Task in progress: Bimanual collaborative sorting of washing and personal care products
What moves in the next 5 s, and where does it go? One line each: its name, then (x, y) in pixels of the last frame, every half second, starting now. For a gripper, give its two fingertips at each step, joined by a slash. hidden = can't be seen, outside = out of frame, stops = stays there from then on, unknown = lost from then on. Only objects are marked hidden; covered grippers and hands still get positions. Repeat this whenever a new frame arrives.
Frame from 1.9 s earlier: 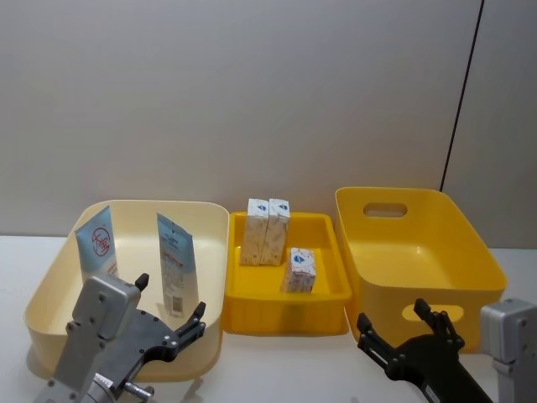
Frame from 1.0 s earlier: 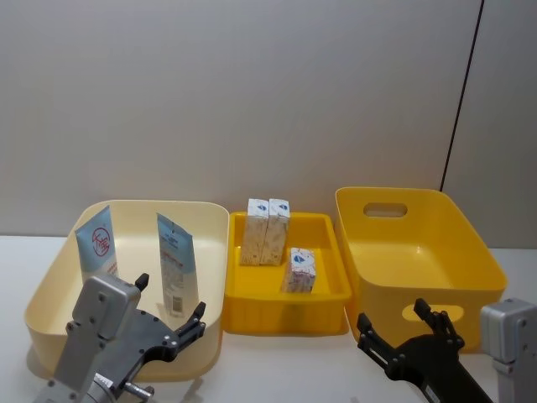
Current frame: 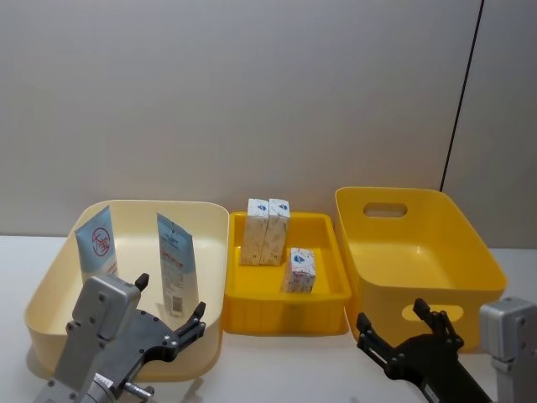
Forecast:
robot's right gripper: (361, 317)/(417, 301) (346, 301)/(400, 288) (317, 289)/(370, 280) (283, 282)/(336, 271) (284, 278)/(337, 269) (284, 271)/(336, 263) (280, 275)/(332, 268) (275, 275)/(327, 268) (277, 272)/(325, 266) (287, 270)/(315, 267) (289, 270)/(313, 267)

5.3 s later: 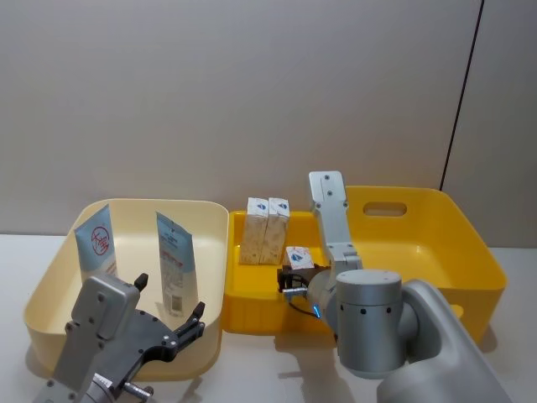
red-patterned tissue pack: (297, 275) (294, 258) (300, 212) (340, 161) (388, 144) (388, 171) (400, 211) (404, 234) (408, 258) (410, 272) (410, 272)
robot's left gripper: (146, 275)/(200, 303) (146, 275)/(200, 303) (146, 275)/(200, 303) (146, 275)/(200, 303) (146, 275)/(200, 303) (146, 275)/(200, 303) (146, 275)/(200, 303) (146, 275)/(200, 303) (146, 272)/(200, 301) (153, 263)/(206, 292) (152, 259)/(204, 286)
robot's right gripper: (289, 269)/(313, 267) (287, 247)/(310, 244) (289, 201)/(314, 198) (328, 147)/(353, 141) (377, 131)/(403, 122) (374, 159)/(397, 149) (389, 198)/(411, 189) (396, 218)/(433, 204) (395, 226)/(444, 207) stops

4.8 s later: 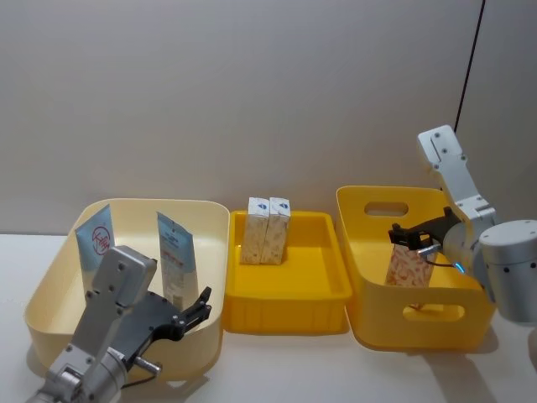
robot's left gripper: (154, 261)/(206, 289) (150, 256)/(201, 282) (151, 250)/(200, 276) (154, 246)/(201, 273) (155, 245)/(201, 272) (156, 238)/(201, 265) (158, 236)/(197, 260) (167, 241)/(187, 253) (170, 243)/(183, 251) stops

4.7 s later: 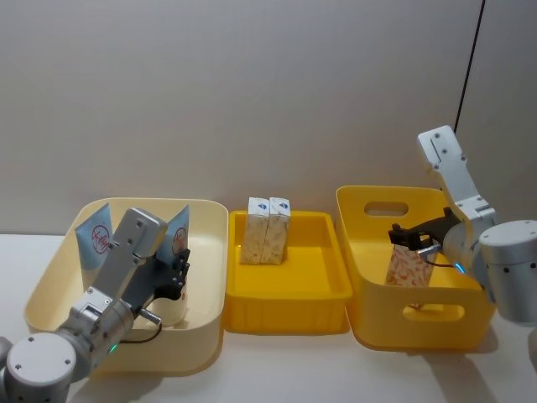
blue and white tube: (170, 267) (170, 267) (170, 267) (166, 265) (168, 240) (171, 216) (179, 201) (183, 190) (185, 179) (186, 169) (190, 161)
robot's left gripper: (170, 244)/(183, 251) (170, 244)/(183, 251) (170, 244)/(183, 251) (169, 242)/(182, 249) (170, 211)/(183, 219) (170, 190)/(184, 197) (176, 175)/(190, 181) (181, 162)/(195, 168) (182, 154)/(196, 160) (180, 141)/(195, 147) (187, 132)/(202, 139)
robot's right gripper: (397, 228)/(445, 209) (397, 228)/(445, 209) (397, 228)/(445, 209) (397, 228)/(445, 209) (397, 228)/(445, 210) (397, 228)/(445, 209) (392, 211)/(440, 189) (368, 188)/(415, 159) (338, 176)/(382, 142) (299, 202)/(339, 166) (249, 237)/(284, 199)

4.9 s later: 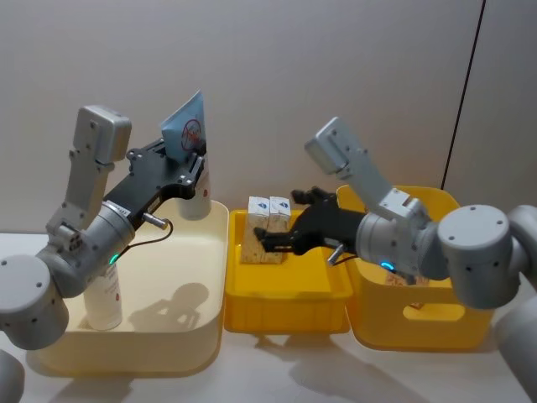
blue and white tube: (190, 160) (193, 165) (197, 170) (198, 173) (198, 175) (197, 176) (201, 177) (204, 175) stops
robot's left gripper: (186, 133)/(200, 140) (193, 132)/(207, 139) (194, 144)/(209, 151) (193, 146)/(207, 153) (189, 148)/(204, 155) (191, 151)/(205, 158) (198, 151)/(212, 158) (203, 152)/(217, 160) stops
robot's right gripper: (259, 231)/(294, 194) (215, 253)/(249, 217) (206, 257)/(239, 218) (201, 259)/(234, 217) (201, 249)/(235, 210) (195, 241)/(231, 204) (191, 235)/(228, 200) (187, 230)/(224, 195) (186, 225)/(221, 193) (190, 219)/(215, 197) (190, 219)/(215, 196)

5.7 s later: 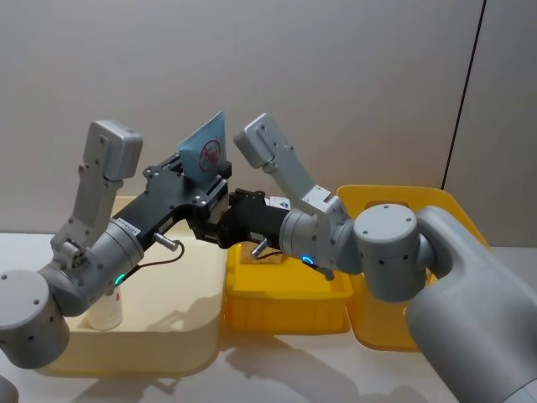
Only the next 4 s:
red-patterned tissue pack: hidden hidden (410, 272) (410, 272) (410, 272) (410, 272) (401, 285) (393, 298) (393, 298)
blue and white tube: (206, 174) (224, 168) (275, 150) (328, 137) (364, 140) (401, 142) (394, 201) (381, 260) (381, 260)
robot's left gripper: (202, 149)/(226, 163) (191, 143)/(237, 169) stops
robot's right gripper: (190, 219)/(215, 196) (203, 212)/(228, 190) (257, 191)/(283, 170) (338, 163)/(365, 144) (391, 158)/(418, 139) (401, 177)/(426, 161) (392, 196)/(426, 176) (392, 198)/(425, 180) (388, 190)/(422, 168)

